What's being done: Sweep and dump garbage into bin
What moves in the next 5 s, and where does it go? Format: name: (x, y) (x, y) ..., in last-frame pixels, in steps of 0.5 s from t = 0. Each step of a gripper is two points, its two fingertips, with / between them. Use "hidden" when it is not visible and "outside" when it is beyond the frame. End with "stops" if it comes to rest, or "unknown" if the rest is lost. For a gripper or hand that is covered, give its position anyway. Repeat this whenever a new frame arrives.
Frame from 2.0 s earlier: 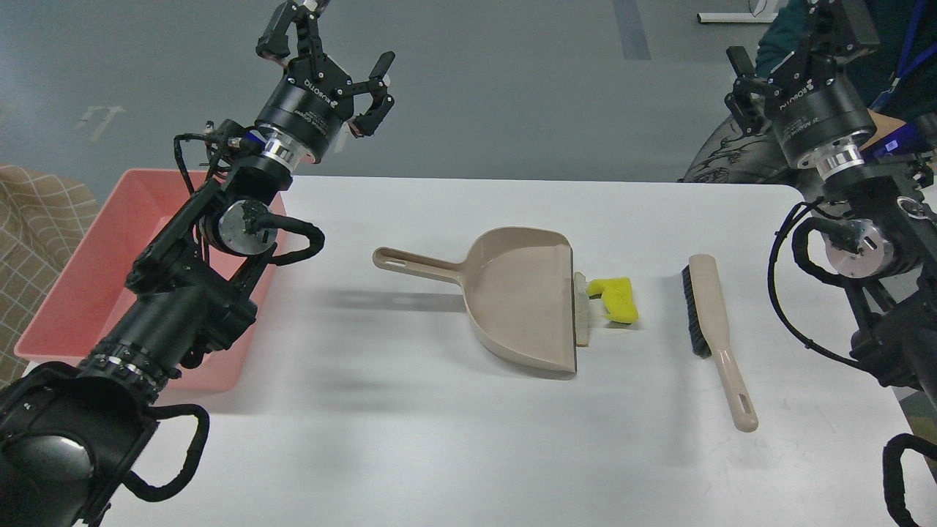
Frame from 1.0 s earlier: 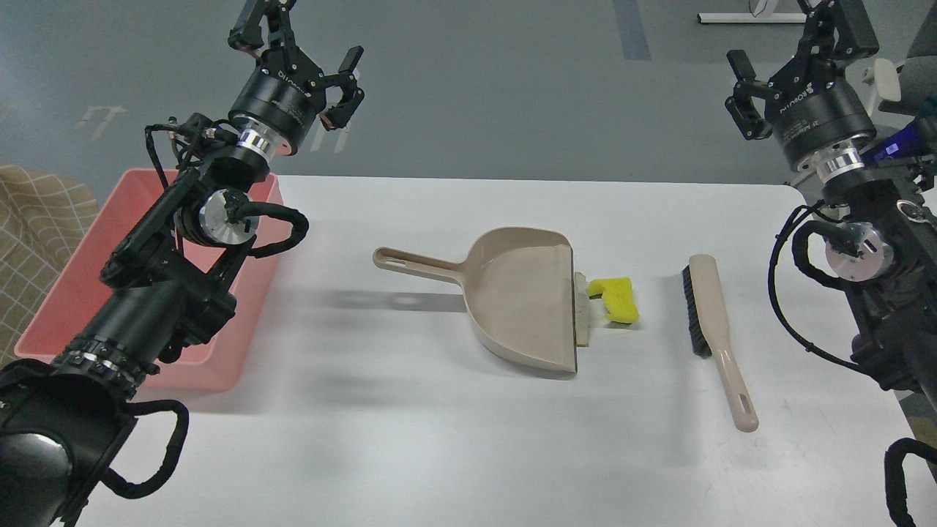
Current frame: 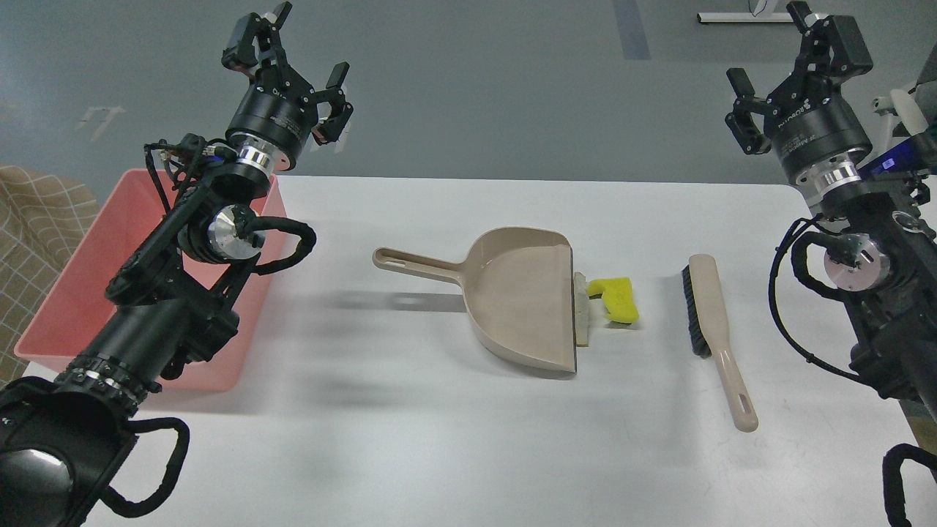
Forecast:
robot's left gripper: (285, 6)/(340, 62) outside/(349, 50) (324, 59)/(351, 117) (366, 220)/(355, 247) (387, 265)/(369, 293) (405, 270)/(384, 296) (421, 256)/(396, 281) (425, 249)/(401, 275) (428, 241)/(405, 267) (425, 234)/(414, 247) (425, 248)/(425, 248)
robot's right gripper: (799, 3)/(738, 66) outside/(746, 55) outside/(756, 51) outside/(755, 53) outside/(761, 56) outside/(771, 60) outside/(771, 60) outside/(774, 59) outside/(781, 56) outside/(785, 54) outside/(804, 52)

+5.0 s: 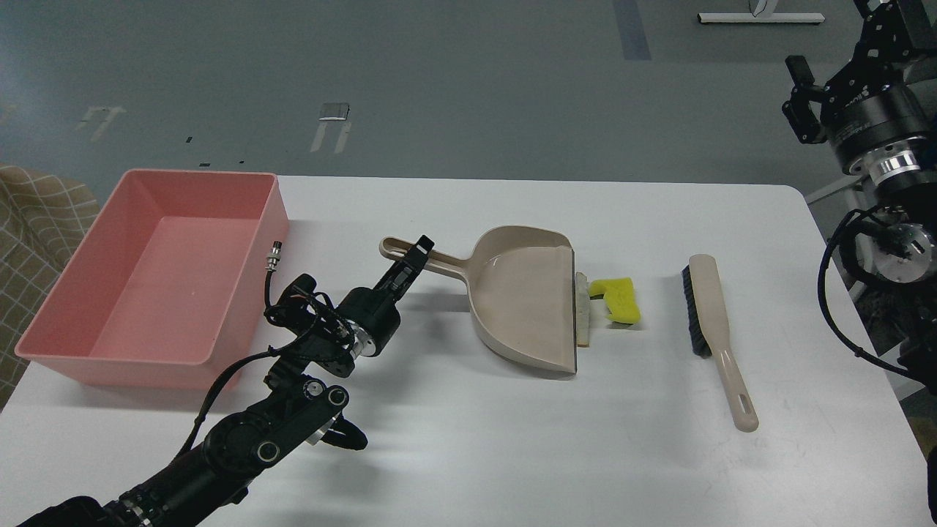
beige hand brush: (714, 331) (714, 331) (714, 331) (714, 331) (714, 331) (714, 332) (714, 337) (720, 333) (671, 335) (619, 317) (573, 297)
yellow sponge piece: (618, 299) (621, 299) (625, 300) (628, 302) (628, 302) (628, 302) (628, 302) (628, 302) (624, 302) (588, 284) (539, 271)
triangular bread slice: (583, 309) (586, 309) (590, 309) (594, 309) (594, 309) (594, 309) (594, 309) (594, 309) (593, 309) (566, 303) (523, 299)
robot's right gripper: outside/(800, 52) (809, 78)/(802, 136) (772, 294)/(815, 316) (731, 344)/(775, 364) (708, 370)/(753, 381) (696, 380)/(717, 384) (725, 397)/(725, 397) (720, 390)/(720, 390) (666, 391)/(666, 391) (585, 371)/(585, 371) (536, 351)/(536, 351)

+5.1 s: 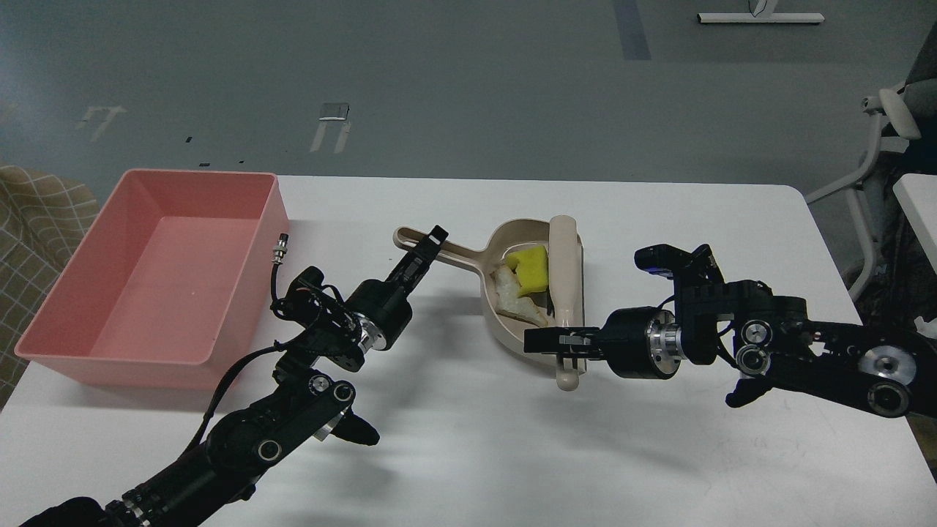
beige dustpan: (520, 287) (475, 254) (418, 212) (313, 164) (105, 168) (65, 183) (50, 101) (265, 101) (433, 190) (463, 248) (480, 278)
beige hand brush: (565, 294) (617, 285) (687, 282) (736, 284) (722, 291) (717, 296) (716, 297) (728, 301) (739, 306) (738, 312) (743, 319)
yellow sponge piece: (530, 269) (491, 236) (440, 196) (341, 146) (128, 149) (238, 272) (244, 239) stops
triangular bread slice: (515, 299) (471, 268) (415, 231) (311, 185) (101, 192) (144, 248) (218, 280) stops
robot's left gripper: (439, 236)/(439, 236) (428, 231)/(428, 231) (377, 197)/(377, 197) (181, 131)/(181, 131) outside outside outside outside (351, 130)/(351, 130) (389, 196)/(389, 196) (391, 218)/(391, 218)
robot's right gripper: (534, 349)/(534, 349) (603, 313)/(603, 313) (712, 321)/(712, 321) (700, 341)/(700, 341) (689, 348)/(689, 348) (688, 351)/(688, 351) (687, 353)/(687, 353) (695, 359)/(695, 359) (697, 356)/(697, 356) (696, 364)/(696, 364) (705, 369)/(705, 369)

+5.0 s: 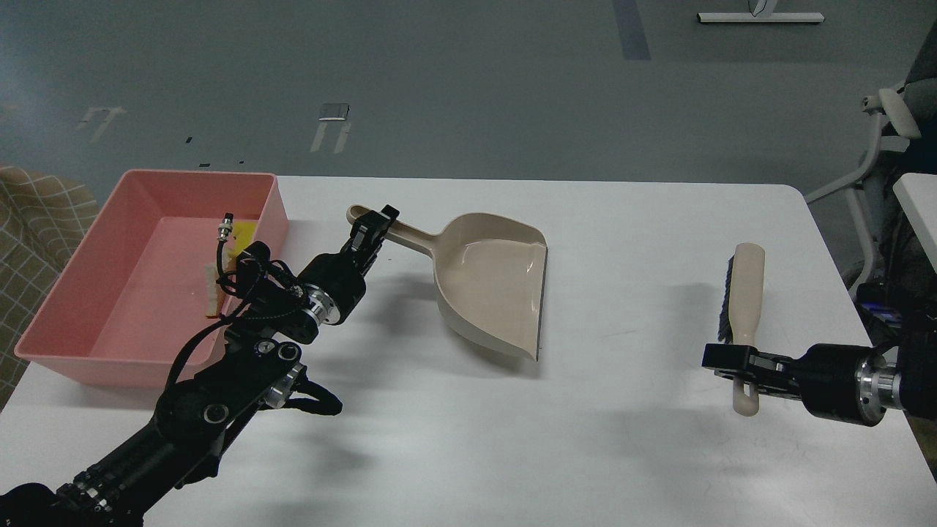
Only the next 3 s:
beige hand brush: (744, 319) (730, 326) (729, 332) (732, 335) (650, 342) (607, 354) (602, 356)
robot's left gripper: (391, 218)/(391, 218) (394, 218)/(380, 255) (408, 252)/(391, 286) (377, 270)/(360, 303) (369, 249)/(356, 282) (368, 228)/(358, 263) (300, 18)/(321, 83)
robot's right gripper: (705, 369)/(705, 369) (694, 376)/(694, 376) (692, 380)/(692, 380) (694, 382)/(694, 382) (689, 376)/(712, 389) (745, 343)/(773, 362) (815, 121)/(834, 164)

